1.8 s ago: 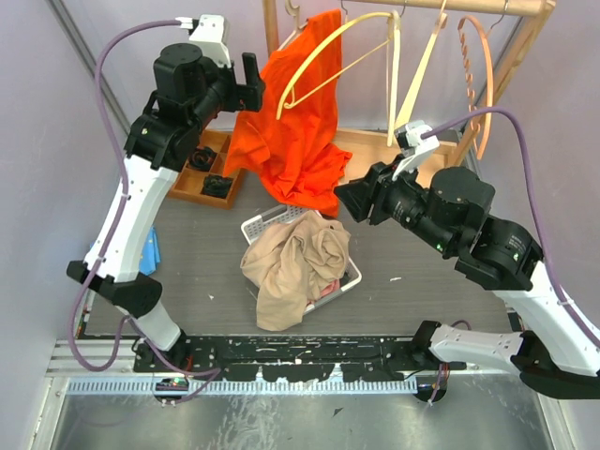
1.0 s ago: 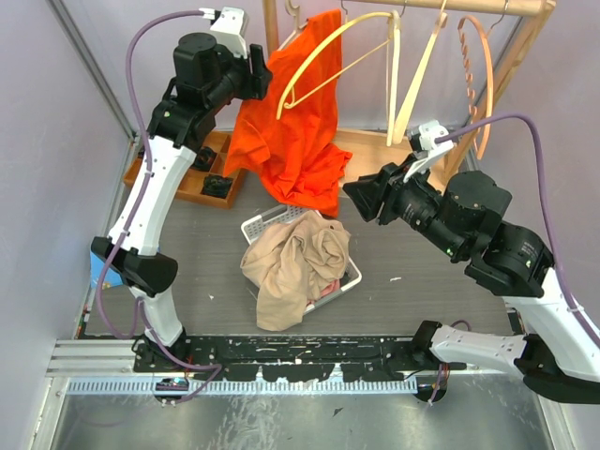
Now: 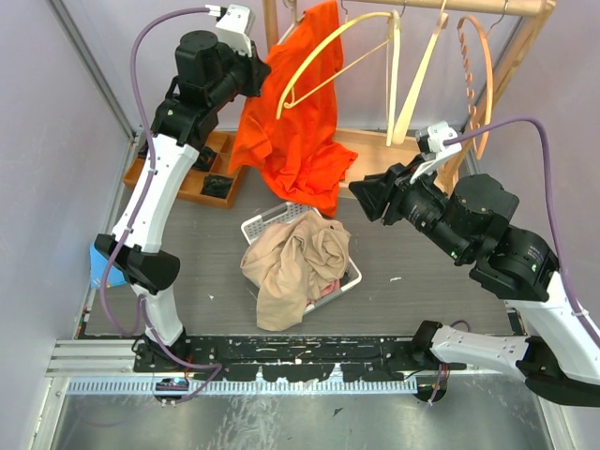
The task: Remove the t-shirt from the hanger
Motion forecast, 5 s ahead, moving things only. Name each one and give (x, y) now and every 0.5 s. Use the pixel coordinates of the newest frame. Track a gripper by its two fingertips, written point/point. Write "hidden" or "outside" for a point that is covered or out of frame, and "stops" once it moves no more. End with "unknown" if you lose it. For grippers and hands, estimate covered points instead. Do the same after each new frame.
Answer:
orange t-shirt: (294, 118) (289, 118) (285, 119) (284, 125) (288, 123) (291, 121) (294, 119) (294, 120) (290, 124) (265, 128) (237, 131)
cream plastic hanger: (296, 47) (295, 53) (296, 56) (298, 56) (299, 55) (300, 53) (302, 52) (303, 53) (297, 57) (265, 65) (232, 72)
robot's left gripper: (265, 67)/(265, 67) (262, 62)/(262, 62) (250, 69)/(250, 69) (260, 62)/(270, 66) (262, 61)/(282, 67) (270, 67)/(274, 68) (275, 66)/(275, 66) (278, 64)/(279, 65) (266, 77)/(266, 78) (227, 94)/(227, 94) (191, 108)/(192, 109)
robot's right gripper: (352, 183)/(364, 178) (357, 181)/(371, 176) (356, 182)/(369, 177) (359, 183)/(372, 178) (363, 181)/(376, 175) (364, 180)/(378, 174) (366, 180)/(380, 174) (372, 179)/(386, 174) (366, 180)/(380, 175) (344, 172)/(359, 166) (328, 150)/(343, 145)

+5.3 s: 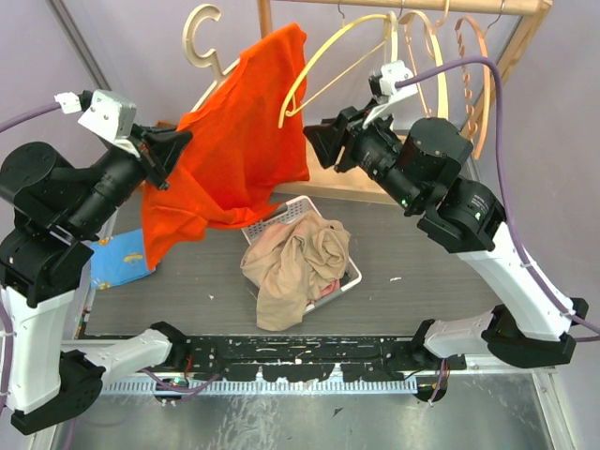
orange t-shirt: (232, 151) (236, 167) (241, 169) (246, 169) (246, 166) (247, 161) (249, 156) stops
cream plastic hanger: (232, 92) (250, 109) (256, 112) (262, 109) (261, 105) (259, 98) (259, 92) (261, 91) (263, 92) (265, 94) (268, 96)
robot's left gripper: (188, 129)/(189, 130) (201, 149)/(201, 149) (204, 154)/(205, 154) (211, 150)/(211, 150) (212, 148)/(212, 148) (215, 138)/(215, 138) (216, 128)/(216, 128) (218, 128)/(218, 128) (220, 129)/(221, 129) stops
robot's right gripper: (306, 128)/(321, 122) (293, 119)/(308, 113) (288, 105)/(302, 102) (270, 106)/(283, 105) (266, 99)/(271, 99) (268, 100)/(268, 100) (261, 119)/(262, 119) (261, 103)/(273, 103) (254, 100)/(268, 103) (257, 104)/(266, 106) (263, 97)/(274, 100)

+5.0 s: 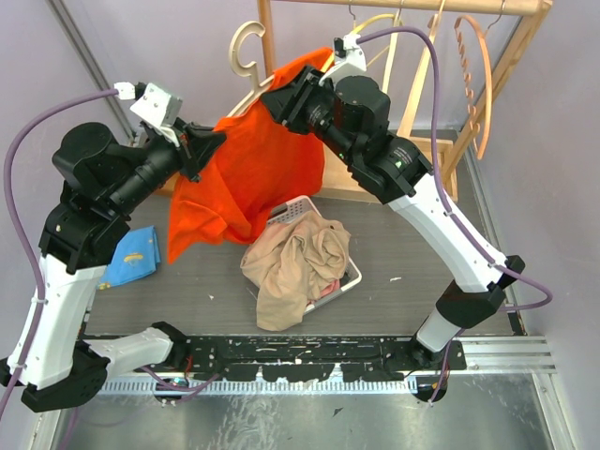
orange t-shirt: (250, 157) (249, 156) (250, 156) (252, 156) (255, 159) (258, 158) (261, 157) (263, 160) (265, 164) stops
cream plastic hanger: (268, 97) (268, 96) (266, 96) (268, 96) (274, 95) (278, 94) (282, 94) (287, 99) (290, 103) stops
robot's left gripper: (223, 132)/(223, 132) (221, 132)/(221, 133) (220, 133)/(220, 134) (222, 133)/(222, 134) (232, 126)/(232, 126) (232, 123)/(232, 123) (237, 127)/(238, 127) (243, 131)/(243, 131) (248, 137)/(248, 137) stops
robot's right gripper: (263, 97)/(274, 100) (264, 93)/(277, 98) (268, 91)/(282, 97) (268, 93)/(268, 93) (255, 98)/(255, 98) (260, 109)/(262, 109) (290, 90)/(300, 88) (275, 90)/(286, 86) (272, 86)/(282, 81) (270, 85)/(279, 80) (268, 94)/(281, 87)

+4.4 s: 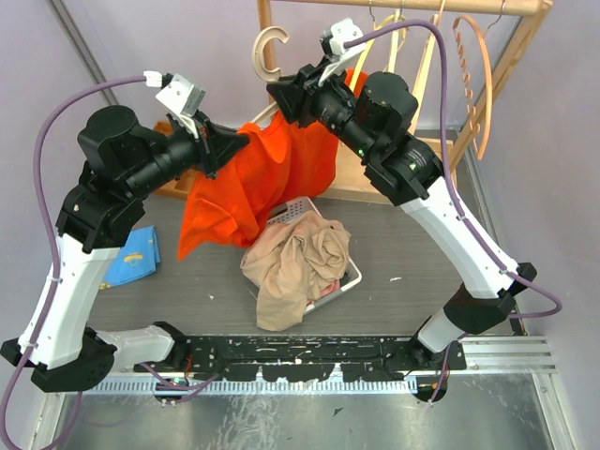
robot's left gripper: (246, 136)/(247, 137) (246, 136)/(246, 136) (247, 137)/(247, 137) (247, 137)/(247, 137) (246, 137)/(246, 137) (246, 137)/(247, 138) (249, 140)/(249, 140) (248, 139)/(251, 142) (218, 139)/(236, 151) (197, 170)/(213, 178) (203, 187)/(203, 187)
robot's right gripper: (270, 85)/(280, 80) (269, 94)/(281, 87) (267, 96)/(283, 87) (273, 98)/(289, 89) (290, 97)/(311, 86) (280, 98)/(302, 84) (271, 96)/(293, 83) (276, 89)/(283, 85) (282, 84)/(288, 81) (287, 79)/(294, 76) (287, 78)/(294, 75)

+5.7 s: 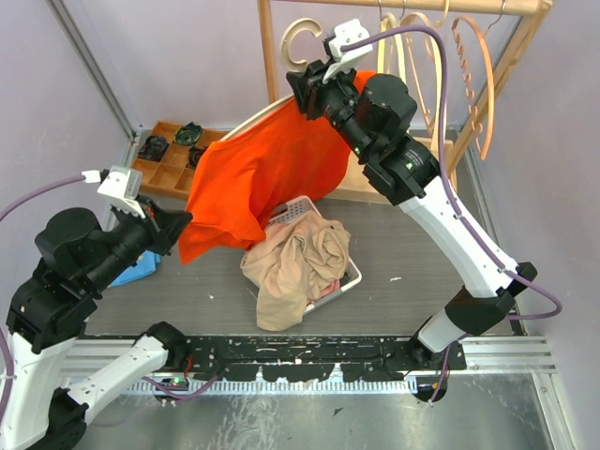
orange t-shirt: (273, 166) (275, 162) (276, 162) (276, 162) (275, 165) (271, 170) (269, 172) (273, 172) (288, 168) (296, 166) (302, 166)
robot's left gripper: (190, 212)/(190, 212) (196, 185)/(215, 190) (212, 173)/(216, 175) (200, 188)/(214, 193) (202, 202)/(202, 202) (194, 224)/(194, 224) (193, 231)/(193, 231) (202, 234)/(202, 234) (220, 230)/(220, 230) (208, 208)/(226, 213) (204, 183)/(229, 195)

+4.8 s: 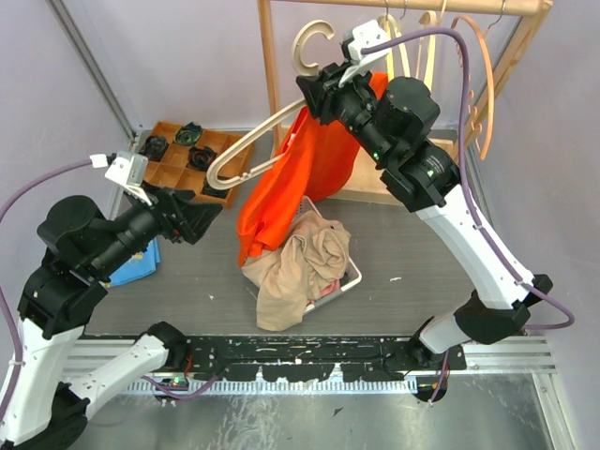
orange t-shirt: (302, 165) (302, 167) (301, 169) (300, 170) (296, 172) (292, 175) (291, 174) (291, 171) (290, 167) (289, 162) (289, 157)
cream plastic hanger: (303, 113) (301, 117) (298, 120) (293, 123) (282, 122) (270, 122) (265, 120) (263, 119) (253, 125) (238, 136) (226, 144)
robot's left gripper: (197, 192)/(222, 203) (222, 168)/(244, 180) (226, 170)/(232, 174) (230, 179)/(230, 179) (218, 188)/(218, 188) (209, 185)/(209, 185) (217, 179)/(217, 179) (216, 181)/(216, 181) (211, 185)/(211, 185) (192, 200)/(192, 200) (175, 216)/(175, 216)
robot's right gripper: (301, 77)/(308, 73) (298, 83)/(305, 79) (297, 84)/(304, 81) (295, 86)/(302, 83) (298, 86)/(313, 78) (305, 93)/(320, 85) (276, 117)/(289, 110) (271, 122)/(282, 117) (278, 115)/(279, 114) (297, 97)/(297, 97) (312, 77)/(312, 77)

